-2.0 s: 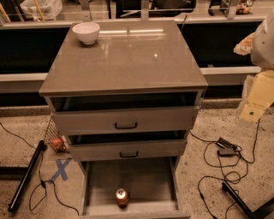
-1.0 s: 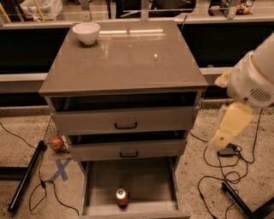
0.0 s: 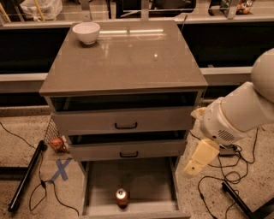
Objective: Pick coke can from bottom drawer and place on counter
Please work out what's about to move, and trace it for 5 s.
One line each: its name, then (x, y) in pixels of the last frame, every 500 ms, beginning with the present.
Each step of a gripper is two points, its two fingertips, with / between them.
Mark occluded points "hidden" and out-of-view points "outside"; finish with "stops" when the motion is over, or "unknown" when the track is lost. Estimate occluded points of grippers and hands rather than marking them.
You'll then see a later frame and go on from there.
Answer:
robot gripper: (188, 174)/(191, 114) (163, 194)/(168, 134) (155, 198)/(159, 140) (146, 202)/(147, 147) (136, 203)/(141, 150) (132, 198)/(144, 149) (132, 198)/(147, 154) (134, 200)/(150, 157) (131, 199)/(145, 158) (125, 202)/(136, 164) (122, 204)/(133, 168)

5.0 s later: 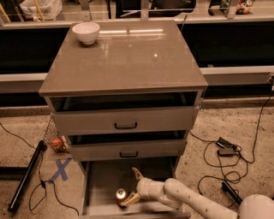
red coke can: (122, 198) (122, 198) (122, 198) (123, 197) (125, 191) (129, 183) (140, 175) (156, 159) (167, 145) (177, 132) (187, 119)
robot gripper: (122, 204)/(133, 168) (119, 206)/(128, 172) (117, 203)/(124, 176) (118, 199)/(122, 181) (119, 194)/(124, 178) (124, 187)/(129, 170) (134, 180)/(140, 162) (148, 163)/(155, 144) (160, 149)/(167, 128) (170, 135)/(177, 114) (180, 122)/(188, 101)

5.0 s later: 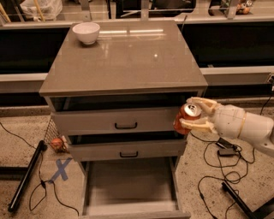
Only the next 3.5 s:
red coke can: (187, 119) (178, 88) (169, 57) (154, 38) (129, 44) (126, 52) (127, 56) (130, 56)
robot gripper: (180, 122)/(188, 101) (170, 90)/(176, 66) (161, 58)/(164, 32) (145, 38)/(148, 12) (119, 41)/(124, 19) (117, 48)/(124, 30) (119, 52)/(126, 36) (120, 58)/(129, 37)

